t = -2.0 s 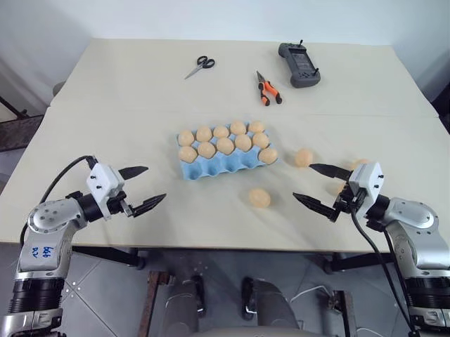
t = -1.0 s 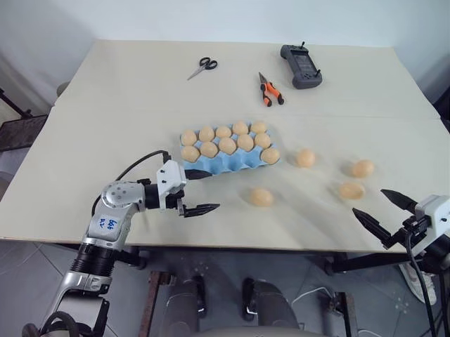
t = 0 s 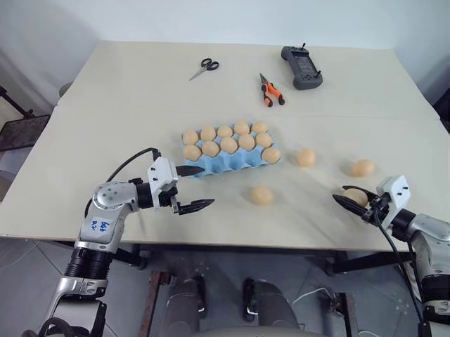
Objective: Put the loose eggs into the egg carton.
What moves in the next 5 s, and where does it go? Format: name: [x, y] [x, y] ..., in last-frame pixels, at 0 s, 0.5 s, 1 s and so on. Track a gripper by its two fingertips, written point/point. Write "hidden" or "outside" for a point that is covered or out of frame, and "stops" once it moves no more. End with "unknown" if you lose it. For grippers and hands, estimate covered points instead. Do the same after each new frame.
brown egg: [355, 198] [281, 152] [251, 149] [247, 156] [243, 156] [239, 156] [236, 155] [232, 156] [228, 155] [231, 155] [232, 155]
brown egg: [363, 168] hidden [361, 166] [358, 165] [352, 161] [349, 159] [329, 152] [242, 141] [211, 157] [213, 160] [214, 160]
brown egg: [306, 158] hidden hidden [300, 156] [295, 154] [292, 153] [288, 151] [285, 150] [281, 149] [285, 151] [285, 151]
brown egg: [262, 196] [259, 197] [259, 197] [258, 196] [254, 195] [252, 195] [248, 193] [246, 194] stops
left gripper: [205, 169]/[214, 200] [184, 164]/[199, 190] [178, 161]/[195, 187] [189, 158]/[204, 186] [208, 159]/[220, 188] [203, 159]/[216, 188] [190, 159]/[205, 187] [168, 163]/[187, 188] [166, 165]/[185, 190] [178, 167]/[195, 193] [186, 166]/[201, 192]
right gripper: [342, 187]/[333, 194] [269, 143]/[261, 153] [257, 135]/[244, 150] [312, 152]/[289, 170] [379, 181]/[347, 190] [362, 153]/[335, 159] [336, 148]/[313, 153] [247, 133]/[228, 147] [227, 139]/[211, 158] [288, 144]/[265, 162] [313, 155]/[289, 171]

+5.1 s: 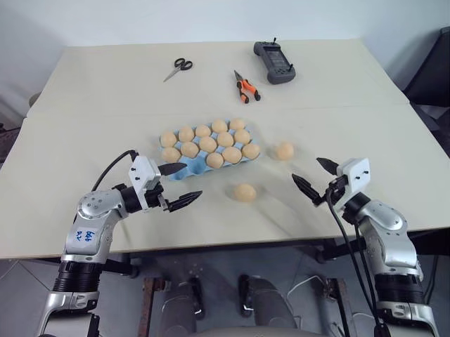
brown egg: [285, 151] [286, 151] [276, 133] [195, 146] [188, 164] [191, 165] [189, 164] [192, 166] [190, 167] hidden [188, 166]
brown egg: [245, 192] [245, 194] [240, 193] [239, 193] [241, 194] [241, 194] [240, 192] [243, 194] [228, 182] [181, 162] [168, 169]
left gripper: [187, 165]/[202, 191] [181, 161]/[198, 187] [158, 161]/[179, 184] [145, 169]/[168, 190] [143, 170]/[166, 190] [149, 170]/[171, 192] [162, 172]/[180, 197] [171, 177]/[186, 205] [160, 179]/[178, 204] [129, 182]/[154, 200] [123, 183]/[150, 200]
right gripper: [316, 158]/[292, 173] [292, 138]/[271, 152] [277, 124]/[260, 136] [198, 132]/[184, 152] [216, 145]/[201, 170] [277, 154]/[261, 180] [299, 171]/[282, 196] [245, 177]/[236, 202] [222, 173]/[213, 190] [181, 151]/[167, 171] [184, 148]/[173, 175]

